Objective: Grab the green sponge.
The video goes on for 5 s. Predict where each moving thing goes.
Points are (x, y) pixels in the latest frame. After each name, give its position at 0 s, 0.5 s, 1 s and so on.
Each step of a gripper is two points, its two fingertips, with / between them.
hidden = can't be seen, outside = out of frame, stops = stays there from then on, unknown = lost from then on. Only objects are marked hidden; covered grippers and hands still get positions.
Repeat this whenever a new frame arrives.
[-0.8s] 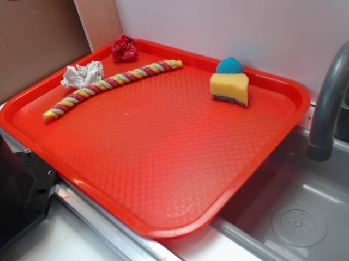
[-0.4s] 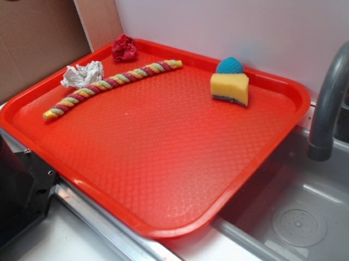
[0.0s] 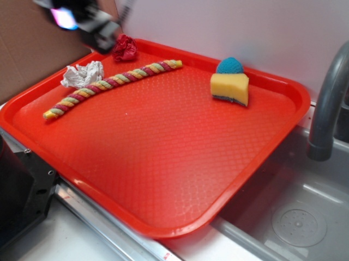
yellow and green sponge: (230, 90) (230, 90) (233, 89) (238, 89) (243, 89) (250, 89) (256, 90) (256, 90) (256, 90) (254, 90) (252, 90)
blue ball: (230, 71) (230, 71) (231, 71) (233, 71) (235, 71) (235, 72) (235, 73) hidden (219, 80) (227, 78) (231, 81)
robot's right gripper: (71, 30)/(101, 47) (165, 62)/(191, 82) (216, 82)/(242, 101) (210, 69)/(237, 84) (211, 76)/(235, 89) (225, 92)/(247, 107) (228, 97)/(250, 114) (226, 55)/(249, 68) (233, 35)/(253, 54) (250, 79)/(268, 100) (256, 86)/(269, 101)

